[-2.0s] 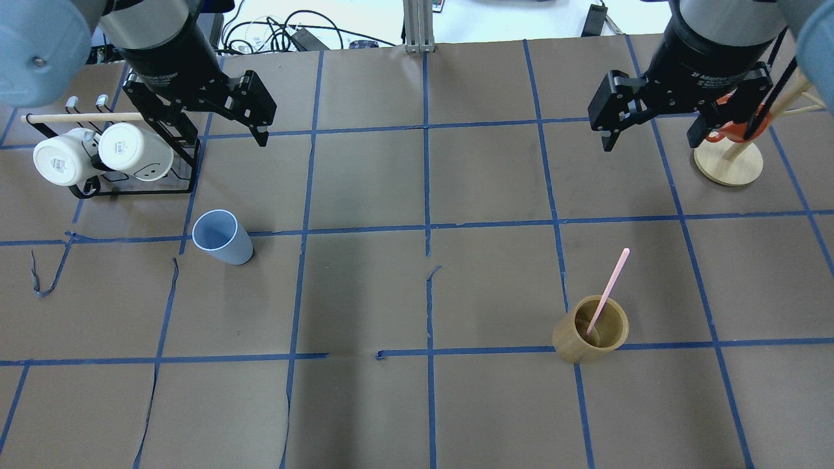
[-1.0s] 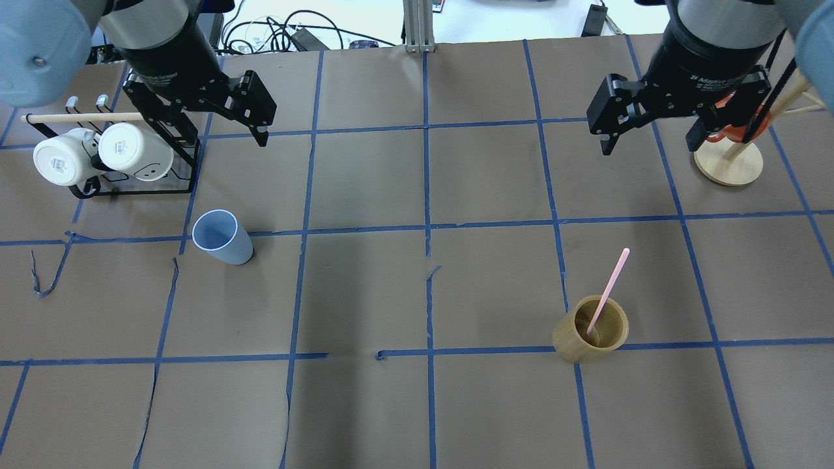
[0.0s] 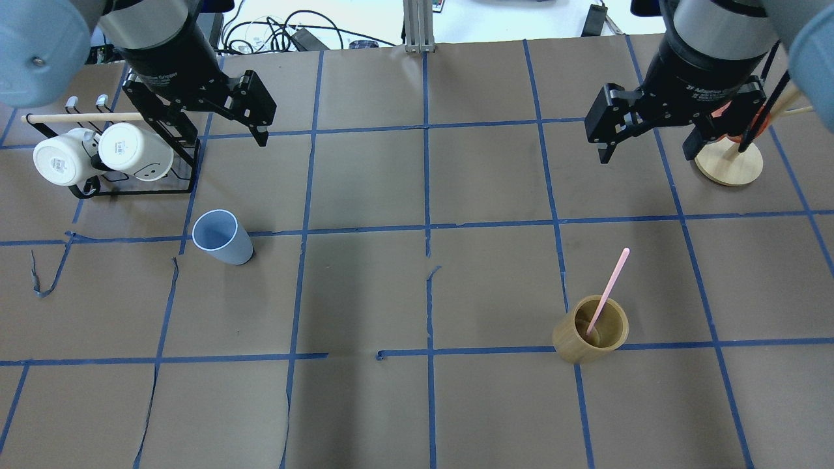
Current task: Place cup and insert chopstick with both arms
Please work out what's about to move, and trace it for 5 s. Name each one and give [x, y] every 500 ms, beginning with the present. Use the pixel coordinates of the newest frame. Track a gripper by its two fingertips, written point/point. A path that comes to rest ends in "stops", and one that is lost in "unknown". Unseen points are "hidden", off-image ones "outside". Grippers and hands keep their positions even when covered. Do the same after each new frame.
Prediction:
light blue cup: [223, 237] [223, 237] [223, 237] [223, 237] [223, 237] [223, 237] [223, 237] [223, 237] [225, 227] [228, 214] [261, 207]
robot's left gripper: [197, 139]/[262, 140] [197, 139]/[262, 140] [197, 139]/[262, 141] [197, 139]/[262, 141] [207, 146]/[268, 147] [188, 148]/[247, 146] [206, 204]/[259, 197] [207, 221]/[256, 218] [216, 228]/[250, 227] [234, 223]/[237, 223] [285, 187]/[288, 187]
robot's right gripper: [606, 156]/[684, 154] [606, 156]/[684, 154] [605, 158]/[683, 155] [604, 161]/[681, 159] [590, 168]/[666, 167] [578, 192]/[651, 193] [589, 244]/[658, 242] [595, 277]/[662, 274] [591, 264]/[655, 263] [601, 272]/[637, 272] [606, 269]/[627, 269]

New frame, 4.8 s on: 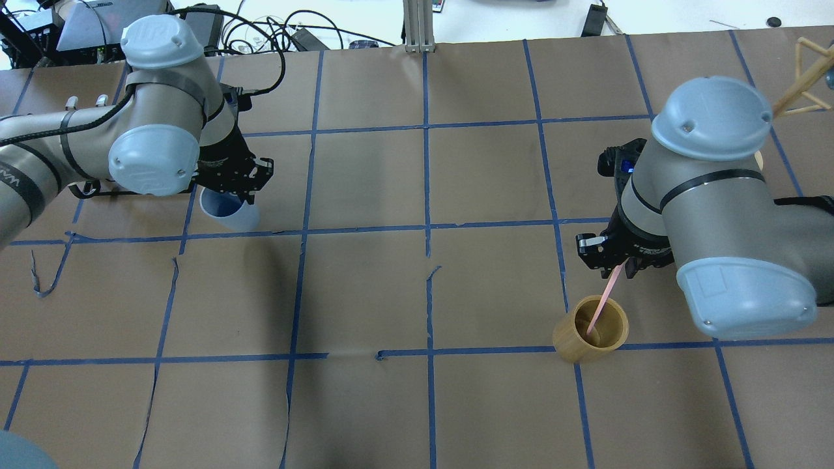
light blue cup: [229, 207] [296, 207] [362, 207] [424, 206] [430, 201] stops
pink chopstick: [606, 293] [605, 293] [604, 292] [603, 292] [605, 296] [607, 297] [611, 269] [615, 234] [568, 187] [480, 139] [444, 132]
robot's left gripper: [247, 201]/[249, 201] [343, 195]/[346, 194] [414, 188]/[416, 186] [426, 194]/[434, 190] [414, 184]/[452, 165] [371, 130]/[422, 105] [251, 134]/[314, 125] [206, 155]/[272, 151] [195, 144]/[263, 139] stops
robot's right gripper: [605, 271]/[629, 271] [607, 266]/[625, 266] [605, 260]/[624, 260] [607, 260]/[622, 259] [610, 258]/[617, 258] [611, 256]/[617, 256] [617, 240]/[623, 240] [630, 195]/[637, 195] [587, 120]/[594, 119] [476, 86]/[483, 85] [441, 84]/[448, 83]

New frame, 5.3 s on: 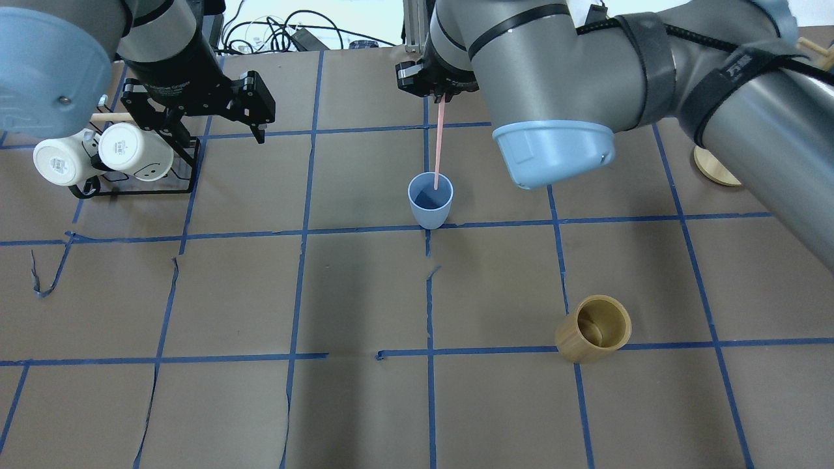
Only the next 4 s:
pink chopstick: [439, 139] [437, 144] [438, 151] [448, 167] stops
robot's left gripper: [191, 142]/[259, 137] [188, 144]/[257, 139] [189, 144]/[258, 138] [189, 145]/[257, 139] [188, 148]/[257, 142] [187, 154]/[255, 148] [186, 158]/[255, 152] stops
robot's right gripper: [440, 95]/[447, 94] [439, 99]/[445, 99] [436, 105]/[445, 105] [428, 112]/[474, 108] [460, 146]/[526, 140] [544, 181]/[618, 178] [568, 180]/[641, 171] [582, 176]/[657, 169] [572, 175]/[645, 171]

